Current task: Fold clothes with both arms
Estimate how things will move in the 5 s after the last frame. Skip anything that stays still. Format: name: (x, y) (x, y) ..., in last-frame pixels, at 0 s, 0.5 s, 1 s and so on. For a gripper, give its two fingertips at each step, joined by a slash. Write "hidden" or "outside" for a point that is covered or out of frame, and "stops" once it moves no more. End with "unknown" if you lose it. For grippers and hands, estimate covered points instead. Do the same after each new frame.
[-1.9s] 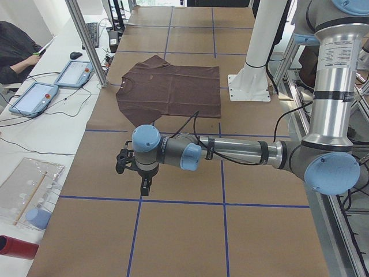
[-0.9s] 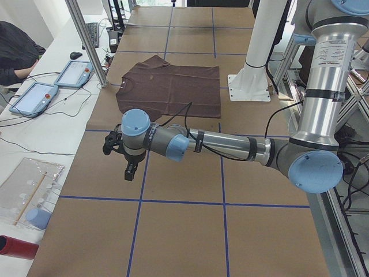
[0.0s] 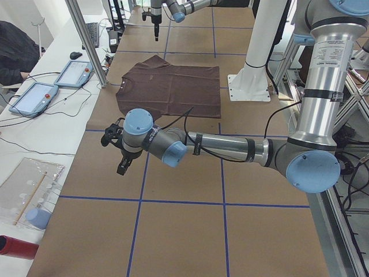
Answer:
robot's left gripper: (123, 171)/(134, 154) (124, 172)/(134, 155) (124, 172)/(134, 155) (124, 173)/(134, 155) (124, 173)/(134, 155) (124, 173)/(134, 155) (124, 173)/(134, 156) (124, 174)/(134, 157) (124, 175)/(134, 157) (123, 173)/(133, 155) (127, 154)/(133, 137)
robot's right gripper: (157, 41)/(157, 36) (154, 54)/(155, 48) (155, 57)/(156, 51) (155, 57)/(157, 51) (156, 58)/(157, 52) (156, 58)/(157, 55) (156, 57)/(156, 56) (152, 58)/(152, 57) (148, 69)/(148, 69) (148, 73)/(148, 70) (153, 67)/(152, 61)

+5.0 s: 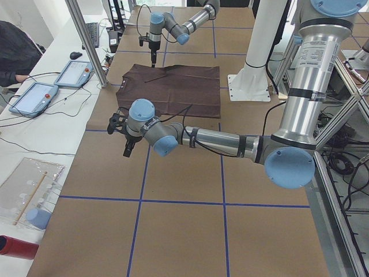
robot's left gripper: (127, 154)/(133, 137) (136, 138)/(138, 124) (140, 129)/(140, 116) (137, 131)/(137, 119) (138, 132)/(138, 120) (138, 130)/(138, 121) (138, 128)/(138, 123) (138, 127)/(138, 123) (138, 119)/(138, 119) (139, 97)/(138, 97) (143, 90)/(143, 90)
robot's right gripper: (153, 68)/(152, 61) (161, 50)/(160, 44) (163, 44)/(162, 37) stops

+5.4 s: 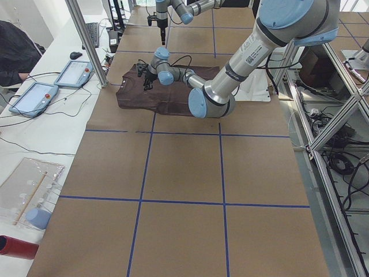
robot's left gripper: (145, 90)/(145, 86) (153, 92)/(153, 82) (161, 95)/(162, 85) (162, 96)/(164, 86) (163, 97)/(164, 86) (162, 97)/(164, 86) (162, 97)/(164, 86) (162, 97)/(164, 86) (176, 101)/(175, 90) (210, 107)/(205, 96) (222, 117)/(216, 107)
robot's right gripper: (163, 45)/(163, 39) (170, 49)/(171, 43) (191, 59)/(193, 53) (210, 66)/(211, 60) (216, 69)/(217, 63) (216, 71)/(217, 65) (217, 70)/(217, 66) (217, 68)/(217, 68) (217, 67)/(217, 67) (217, 64)/(217, 64) (216, 64)/(216, 64)

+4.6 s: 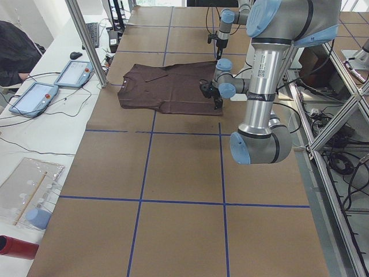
dark brown T-shirt: (172, 89) (172, 89) (172, 89) (173, 89) (173, 89) (174, 89) (180, 87) (183, 86) (179, 87) (175, 88) (170, 89)
robot's left gripper: (214, 109)/(209, 98) (223, 118)/(217, 108) (224, 119)/(218, 111) (223, 118)/(220, 112) (223, 115)/(221, 112) (223, 110)/(222, 110) (224, 107)/(224, 106) (238, 97)/(238, 97) (231, 92)/(231, 91) (205, 89)/(204, 89) (180, 95)/(180, 95)
robot's right gripper: (217, 64)/(217, 64) (216, 64)/(216, 64) (215, 63)/(215, 63) (215, 63)/(215, 63) (215, 63)/(215, 63) (215, 62)/(215, 62) (218, 59)/(218, 59) (226, 50)/(226, 50) (220, 50)/(220, 50) (198, 47)/(198, 47) (175, 50)/(175, 50)

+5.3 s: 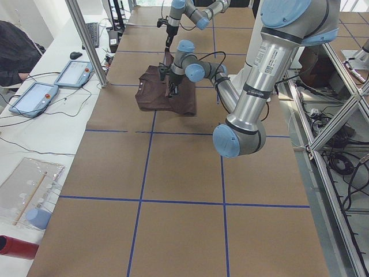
robot's left gripper: (170, 98)/(170, 97) (158, 101)/(158, 101) (148, 101)/(148, 101) (144, 104)/(144, 103) (144, 103)/(144, 103) (144, 102)/(143, 102) (144, 104)/(142, 96) (144, 104)/(141, 93) stops
robot's right gripper: (167, 51)/(168, 51) (157, 55)/(157, 55) (154, 56)/(155, 56) (150, 56)/(151, 56) (148, 57)/(148, 57) (148, 57)/(149, 57) (150, 59)/(152, 56) (167, 61)/(169, 56) (178, 68)/(180, 63) (180, 69)/(181, 66) (182, 66)/(182, 66)

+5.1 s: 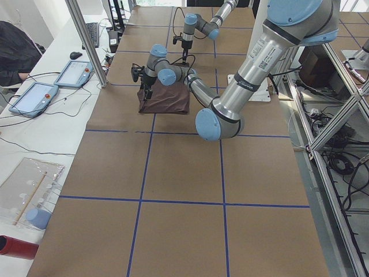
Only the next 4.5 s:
dark brown T-shirt: (164, 88) (176, 83) (188, 78) (197, 74) (197, 74) (198, 74) (196, 75) (192, 78) (184, 82) (176, 86)
robot's left gripper: (145, 101)/(142, 90) (145, 99)/(142, 88) (152, 97)/(149, 85) (183, 98)/(177, 88) (204, 101)/(197, 93) (205, 102)/(201, 96) (203, 98)/(203, 98) (191, 100)/(191, 100) (164, 107)/(164, 107) (143, 102)/(143, 102)
robot's right gripper: (183, 65)/(183, 65) (207, 59)/(207, 59) (226, 55)/(225, 54) (219, 50)/(216, 48) (209, 47)/(207, 46) (207, 47)/(205, 46) stops

